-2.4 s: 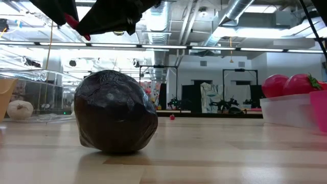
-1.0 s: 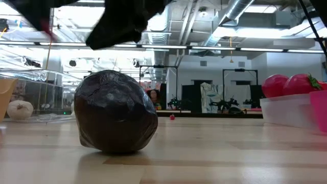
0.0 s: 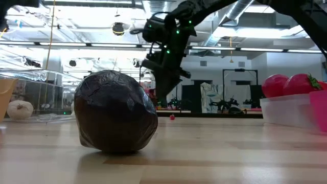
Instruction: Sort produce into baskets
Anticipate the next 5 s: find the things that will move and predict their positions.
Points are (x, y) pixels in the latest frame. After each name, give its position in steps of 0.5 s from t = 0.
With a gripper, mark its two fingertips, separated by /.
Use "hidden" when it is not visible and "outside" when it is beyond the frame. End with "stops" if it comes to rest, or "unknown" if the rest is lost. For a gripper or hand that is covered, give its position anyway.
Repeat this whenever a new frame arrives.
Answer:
red chili pepper: (172, 118) (172, 118) (172, 118) (176, 118) (171, 118) hidden (81, 26) (78, 18) (80, 19) (66, 23) (7, 26)
robot's left gripper: outside (17, 36)/outside (17, 36)/outside (17, 36)/outside (40, 35)/(25, 32) (71, 27)/(60, 27) (83, 18)/(69, 17) (80, 19)/(69, 18) (80, 23)/(77, 23) (78, 24)/(75, 24) outside
robot's right gripper: (156, 96)/(163, 96) (167, 101)/(174, 101) (168, 113)/(175, 112) (174, 121)/(181, 120) (174, 121)/(176, 121) (132, 93)/(134, 94) (86, 31)/(88, 34) (78, 18)/(79, 22) (78, 19)/(80, 23) (77, 16)/(82, 27) (81, 19)/(89, 38)

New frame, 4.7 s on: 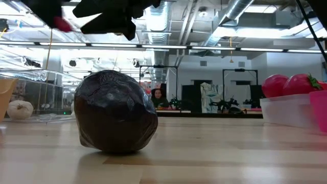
robot's left gripper: (63, 29)/(59, 28) outside outside (84, 56)/(76, 55) (133, 72)/(132, 72) (130, 106)/(127, 108) (127, 117)/(125, 120) (126, 119)/(126, 119) (143, 107)/(142, 106) (102, 86)/(101, 84) (57, 70)/(55, 68)
robot's right gripper: (77, 14)/(84, 31) (86, 25)/(93, 43) (97, 33)/(103, 49) (147, 6)/(148, 19) (170, 22)/(169, 31) (195, 38)/(191, 42) (197, 39)/(193, 42) (198, 39)/(193, 42) (209, 40)/(202, 43) (216, 35)/(206, 38) (229, 25)/(215, 30)

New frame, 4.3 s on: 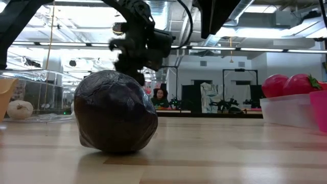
robot's left gripper: (125, 96)/(124, 95) (71, 74)/(69, 72) (16, 59)/(12, 56) outside outside (85, 70)/(68, 73) (132, 87)/(124, 89) (132, 103)/(126, 105) (129, 116)/(122, 119) (127, 117)/(125, 118) (113, 93)/(112, 93)
robot's right gripper: (214, 37)/(205, 40) (222, 30)/(211, 34) (238, 15)/(222, 24) (231, 6)/(216, 17) (219, 3)/(208, 16) (215, 6)/(205, 19) (217, 4)/(204, 20) outside/(213, 23) outside/(212, 23) outside/(208, 21) outside/(207, 21)

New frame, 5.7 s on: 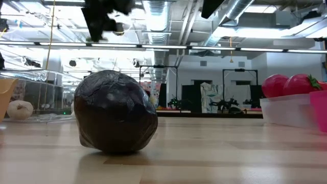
dark purple eggplant: (115, 111) (115, 111) (115, 111) (115, 111) (115, 111) (115, 111) (115, 111) (115, 111) (115, 111) (115, 111) (99, 113)
robot's left gripper: (96, 43)/(95, 43) outside outside (37, 45)/(19, 37) (77, 19)/(70, 14) (75, 25)/(69, 21) (77, 35)/(72, 33) (82, 40)/(78, 39) (83, 43)/(79, 41) stops
robot's right gripper: outside/(205, 19) outside/(194, 13) outside/(188, 9) outside/(181, 3) outside/(178, 4) outside/(165, 0) outside/(157, 6) (132, 9)/(146, 47) (113, 12)/(154, 60) (99, 5)/(162, 62) (88, 26)/(154, 76)

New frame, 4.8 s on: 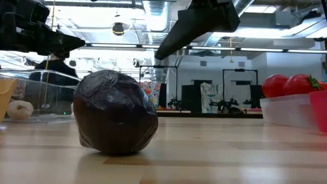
dark purple eggplant: (115, 111) (74, 115) (43, 117) (51, 117) (36, 117) (27, 114) (58, 111) (59, 115) (84, 98) (254, 10) hidden
robot's right gripper: (96, 2)/(159, 60) (63, 50)/(141, 99) (55, 43)/(135, 96) (36, 23)/(121, 86) outside/(113, 81) outside/(94, 105) outside/(83, 130) outside/(80, 127) (22, 90)/(89, 116) (224, 19)/(233, 36) outside

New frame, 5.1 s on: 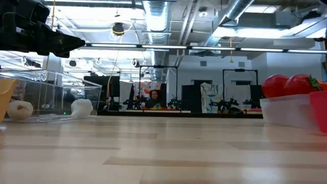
robot's right gripper: outside outside outside (293, 18)/(291, 29) (271, 34)/(270, 38) (265, 27)/(263, 30) (273, 30)/(273, 31) (270, 35)/(270, 36) (267, 42)/(266, 42) (263, 45)/(262, 46) (263, 46)/(262, 47)

